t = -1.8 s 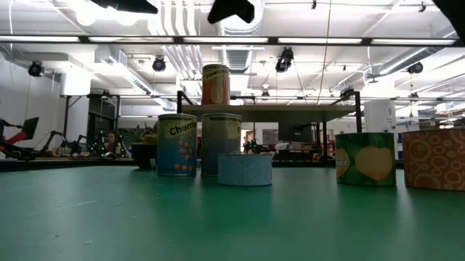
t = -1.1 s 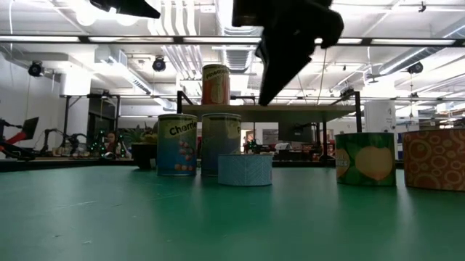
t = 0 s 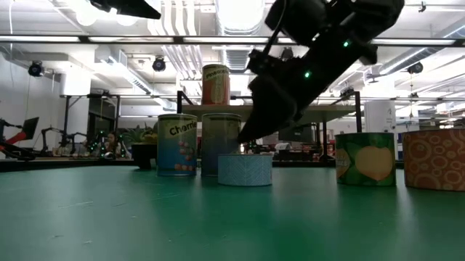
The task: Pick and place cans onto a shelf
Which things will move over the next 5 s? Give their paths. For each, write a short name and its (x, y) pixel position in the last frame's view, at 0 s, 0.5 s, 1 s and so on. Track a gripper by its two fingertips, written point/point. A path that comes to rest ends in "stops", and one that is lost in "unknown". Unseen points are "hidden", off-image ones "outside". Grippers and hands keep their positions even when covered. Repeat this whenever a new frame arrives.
dark blue pears can: (222, 145) (220, 145) (218, 128) (221, 85) (258, 68) (266, 74) (266, 80) (266, 86) stops
robot's right gripper: (243, 142)/(252, 140) (223, 132)/(239, 133) (212, 131)/(227, 132) (216, 84)/(229, 92) (262, 51)/(280, 55) (259, 65)/(279, 67) (257, 78)/(278, 80) (256, 76)/(279, 79) (262, 47)/(280, 52) (259, 55)/(259, 55) (269, 76)/(269, 76)

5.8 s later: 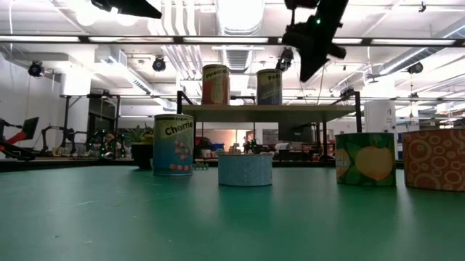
dark blue pears can: (269, 88) (257, 89) (250, 91) (249, 92) (249, 92) (249, 92) (249, 92) (249, 92) (249, 92) hidden hidden
blue cherries can: (173, 145) (173, 145) (173, 145) (173, 145) (173, 145) (173, 145) (173, 145) (173, 145) (175, 145) (183, 145) (189, 144)
robot's left gripper: (159, 15)/(159, 15) (159, 15)/(159, 15) (159, 15)/(159, 15) (159, 15)/(159, 15) (159, 15)/(159, 15) (155, 30)/(155, 30) (141, 79)/(141, 79) (146, 127)/(146, 127) (156, 136)/(156, 136) (166, 136)/(166, 136) (167, 142)/(167, 142)
robot's right gripper: (303, 81)/(303, 81) (272, 85)/(272, 85) (256, 88)/(256, 88) (250, 87)/(250, 87) (249, 81)/(249, 81) (241, 44)/(241, 44) (257, 64)/(257, 64) (255, 85)/(256, 87) (239, 103)/(245, 107) (216, 127)/(229, 130) (187, 139)/(205, 138)

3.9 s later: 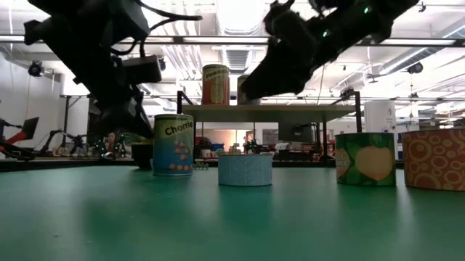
blue cherries can: (173, 145) (181, 145) (190, 145) (191, 131) (215, 78) (250, 69) (251, 86) stops
robot's left gripper: (152, 135)/(152, 135) (164, 135)/(164, 135) (168, 140)/(168, 140) (167, 141)/(167, 141) (165, 75)/(165, 75) (166, 39)/(166, 39) stops
robot's right gripper: (244, 93)/(249, 99) (218, 124)/(231, 126) (191, 137)/(208, 138) (189, 129)/(203, 129) (218, 70)/(230, 78) (246, 62)/(262, 67) (247, 83)/(264, 86) (246, 80)/(267, 84) (265, 60)/(282, 67) (272, 84)/(275, 84) (265, 78)/(265, 78)

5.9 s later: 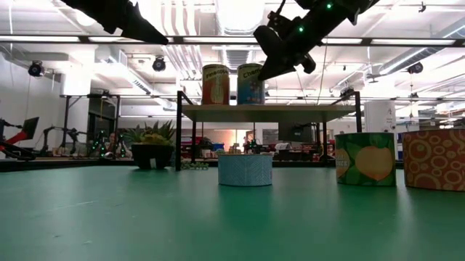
short green peaches can: (365, 159) (365, 159) (365, 159) (365, 159) (365, 159) (365, 159) (365, 159) (365, 159) (365, 159) (361, 151) (343, 122)
robot's right gripper: (261, 78)/(261, 78) (273, 77)/(273, 77) (268, 78)/(268, 78) (266, 77)/(266, 77) (261, 37)/(261, 37) (306, 39)/(306, 40) (383, 77)/(383, 77) (387, 93)/(377, 103) (395, 126)/(372, 133) (382, 155)/(365, 151) (342, 92)/(336, 100)

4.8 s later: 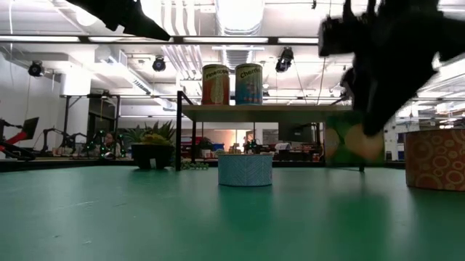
short green peaches can: (355, 139) (325, 96) (296, 54) (297, 67) (300, 75) (289, 96) (289, 97) (290, 97) (291, 97) (294, 98) (296, 98)
robot's left gripper: (168, 38)/(168, 38) (170, 32)/(170, 32) (172, 30)/(172, 30) (173, 25)/(173, 25) (177, 13)/(177, 13) (177, 15)/(177, 15) (178, 13)/(178, 13) (178, 15)/(178, 15) stops
robot's right gripper: (368, 131)/(356, 133) (303, 55)/(302, 66) (302, 52)/(301, 55) (302, 62)/(305, 69) (303, 72)/(305, 74) (287, 94)/(300, 97) (283, 92)/(301, 96) (296, 80)/(308, 83) (290, 80)/(290, 80) (291, 92)/(291, 92) (300, 78)/(300, 78)

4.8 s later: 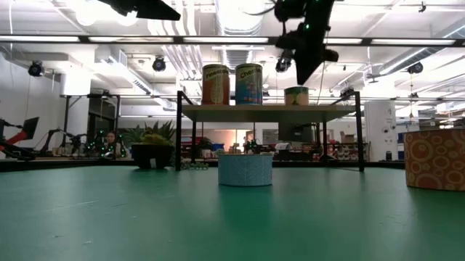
robot's right gripper: (301, 84)/(301, 84) (291, 84)/(291, 84) (290, 90)/(290, 90) (308, 93)/(308, 93) (300, 79)/(300, 79) (288, 95)/(288, 95) (306, 81)/(306, 81) (313, 93)/(313, 93) (315, 47)/(315, 47) (285, 51)/(285, 51) (290, 82)/(290, 82)

